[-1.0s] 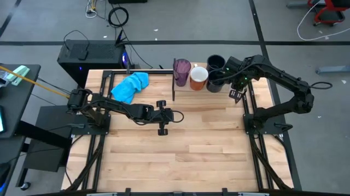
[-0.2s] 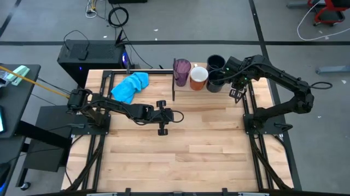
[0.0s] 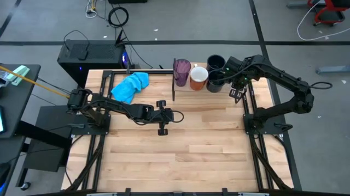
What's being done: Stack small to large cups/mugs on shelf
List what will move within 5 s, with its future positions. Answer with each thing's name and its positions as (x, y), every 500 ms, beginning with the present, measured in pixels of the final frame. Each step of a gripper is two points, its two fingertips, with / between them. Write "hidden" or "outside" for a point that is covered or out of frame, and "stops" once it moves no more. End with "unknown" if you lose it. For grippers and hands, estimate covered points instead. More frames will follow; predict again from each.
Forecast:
robot's left gripper: (171, 118)/(171, 118) (171, 118)/(171, 118) (171, 118)/(171, 118) (172, 120)/(172, 121) (171, 118)/(171, 118) (173, 118)/(173, 118) (174, 118)/(174, 118) (162, 105)/(162, 106) (150, 110)/(150, 110) (139, 111)/(139, 111) (136, 116)/(136, 117)
robot's right gripper: (235, 87)/(236, 84) (236, 87)/(238, 83) (230, 86)/(232, 81) (220, 91)/(220, 86) (213, 107)/(212, 103) (213, 113)/(212, 110) stops

